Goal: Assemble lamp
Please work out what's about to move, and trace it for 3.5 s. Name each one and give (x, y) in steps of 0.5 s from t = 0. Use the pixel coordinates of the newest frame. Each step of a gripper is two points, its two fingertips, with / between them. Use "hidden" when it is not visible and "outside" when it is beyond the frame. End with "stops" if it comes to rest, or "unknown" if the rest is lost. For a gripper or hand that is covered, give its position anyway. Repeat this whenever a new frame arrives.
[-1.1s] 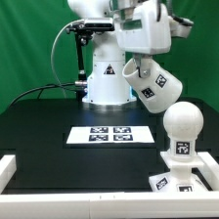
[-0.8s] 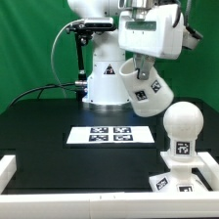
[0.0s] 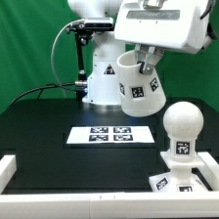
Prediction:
white lamp shade: (141, 84) (142, 68) (152, 59) (171, 63) (185, 76) (198, 93) (195, 110) (175, 122)
white lamp bulb: (183, 129) (183, 129) (183, 129) (183, 129) (186, 126) (194, 118) hidden hidden
white lamp base: (181, 178) (181, 178) (181, 178) (181, 178) (183, 175) (186, 167) (184, 164) (173, 165)
gripper: (142, 73)/(144, 73) (149, 44)/(152, 44) (154, 43)/(156, 43) (190, 39)/(193, 38) (202, 51)/(205, 51) (215, 77)/(217, 77) outside (215, 82)/outside

